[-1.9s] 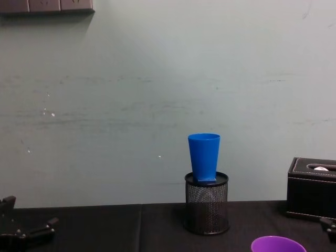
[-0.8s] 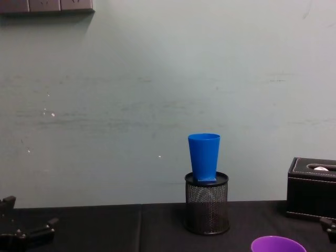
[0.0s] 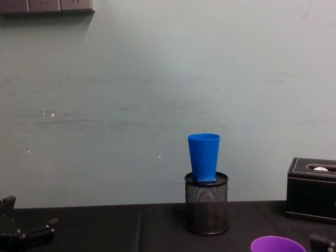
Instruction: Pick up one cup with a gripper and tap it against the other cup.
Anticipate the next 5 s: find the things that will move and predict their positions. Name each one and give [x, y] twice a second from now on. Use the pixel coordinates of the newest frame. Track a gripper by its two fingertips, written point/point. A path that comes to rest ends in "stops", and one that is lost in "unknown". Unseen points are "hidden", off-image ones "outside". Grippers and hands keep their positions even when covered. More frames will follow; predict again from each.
purple plastic cup: [278, 249] [278, 249] [278, 249] [278, 248] [278, 248] [278, 248] [277, 244] [267, 217] [250, 178] [233, 159] [223, 148]
robot's right gripper: [311, 244]/[335, 210] outside/[311, 248] outside/[291, 251] outside/[284, 245] outside/[279, 243] outside/[277, 245] outside/[274, 240] [246, 205]/[264, 189] [228, 165]/[247, 152] [210, 144]/[228, 133] [205, 137]/[223, 129]

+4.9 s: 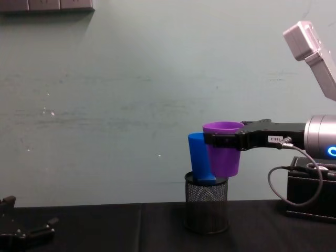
purple plastic cup: [224, 148] [219, 146] [214, 141] [212, 142] [211, 142] stops
robot's right gripper: [205, 138]/[224, 129] [202, 135]/[220, 127] [196, 131]/[215, 123] [194, 131]/[213, 124] [193, 131]/[212, 124] [193, 130]/[212, 123] [194, 130]/[213, 123] [194, 130]/[213, 123] [194, 130]/[213, 123] [194, 130]/[213, 123] [192, 134]/[211, 127]

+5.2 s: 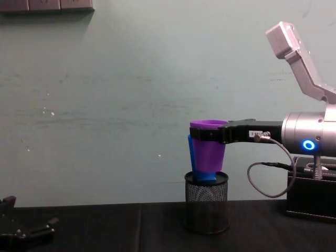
purple plastic cup: [209, 145] [208, 140] [207, 134] [206, 131] [205, 131] [204, 132] [204, 135] [206, 139] [210, 148] [213, 166] [213, 177]
robot's right gripper: [191, 133]/[211, 127] [192, 122]/[211, 117] [188, 119]/[207, 113] [190, 121]/[209, 115] [189, 119]/[208, 114] [187, 120]/[206, 115] [187, 124]/[206, 119] [188, 129]/[207, 123] [191, 134]/[210, 126] [192, 157]/[208, 146] [193, 163]/[208, 151]

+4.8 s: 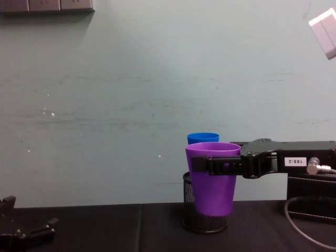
purple plastic cup: [213, 177] [213, 176] [213, 176] [213, 175] [213, 175] [213, 175] [213, 175] [213, 175] [220, 185] [233, 201] [245, 218]
robot's right gripper: [193, 163]/[208, 152] [193, 162]/[208, 151] [193, 162]/[208, 150] [193, 162]/[208, 150] [193, 162]/[208, 150] [193, 162]/[208, 150] [193, 162]/[208, 150] [193, 162]/[208, 150] [193, 162]/[208, 150] [192, 173]/[207, 158] [222, 208]/[233, 185]

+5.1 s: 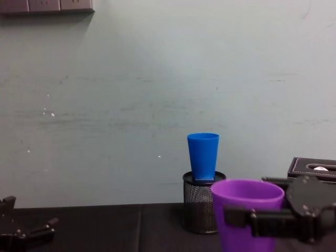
purple plastic cup: [247, 221] [250, 236] [249, 245] [246, 244] [245, 245] [243, 247] stops
robot's right gripper: [226, 217]/[237, 192] outside/[240, 232] outside/[242, 232] outside/[240, 231] outside/[241, 232] outside/[238, 242] outside/[237, 245] outside/[241, 241] outside/[240, 238] [221, 201]/[247, 177] [241, 179]/[275, 160]

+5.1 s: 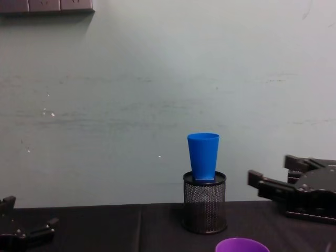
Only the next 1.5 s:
robot's right gripper: [249, 178]/[284, 162] [276, 193]/[318, 183] [273, 221]/[316, 207] [274, 219]/[318, 206]

